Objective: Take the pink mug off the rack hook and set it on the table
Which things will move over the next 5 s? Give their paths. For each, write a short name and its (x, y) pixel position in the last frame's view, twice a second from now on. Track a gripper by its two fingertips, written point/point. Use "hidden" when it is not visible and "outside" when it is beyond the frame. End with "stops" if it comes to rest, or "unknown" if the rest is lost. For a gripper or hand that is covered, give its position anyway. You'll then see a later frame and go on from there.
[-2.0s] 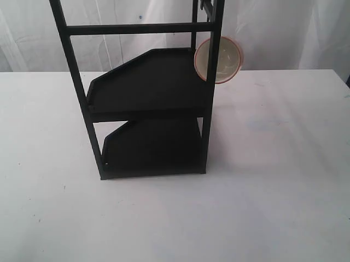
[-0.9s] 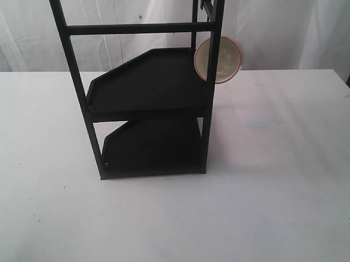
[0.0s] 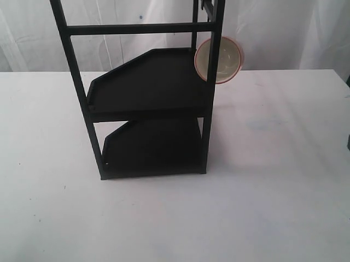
pink mug: (218, 59) (218, 59) (218, 59) (218, 59) (218, 59) (218, 59) (220, 59) (224, 51) (233, 37) (248, 26) (278, 36)
black metal shelf rack: (150, 93) (150, 93) (150, 93) (150, 93) (150, 93) (150, 93) (150, 93) (143, 94) (134, 95) (127, 97) (127, 97)
robot's right gripper: outside outside (295, 101)/(297, 100) (249, 36)/(275, 36) (234, 59)/(257, 60) (234, 54)/(257, 55) (232, 63)/(250, 64) (244, 48)/(247, 48) (255, 25)/(257, 25) (282, 7)/(284, 7) (324, 7)/(327, 7)

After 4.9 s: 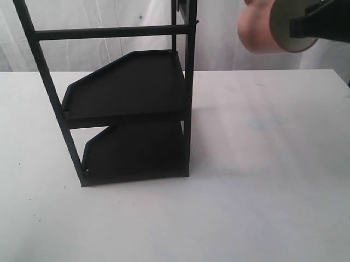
pink mug: (277, 26) (283, 75) (252, 129) (250, 147) (230, 170) (235, 168) (234, 170) (226, 175) (222, 177) stops
robot's right gripper: (313, 9)/(316, 8) (315, 70)/(318, 70) (273, 120)/(275, 120) (268, 133)/(270, 133) (249, 161)/(251, 161) (254, 150)/(257, 150) (255, 161)/(257, 160) (243, 167)/(245, 166) (241, 168)/(243, 167) (237, 168)/(245, 166) (235, 167)/(246, 164)

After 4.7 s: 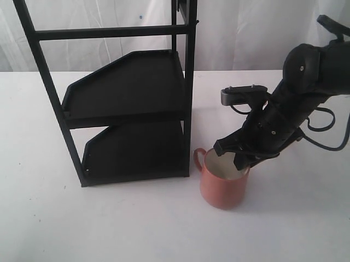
robot's right gripper: (237, 167)/(245, 165) (233, 156)/(244, 154) (251, 104)/(258, 102) (331, 53)/(331, 53) outside outside outside outside outside stops

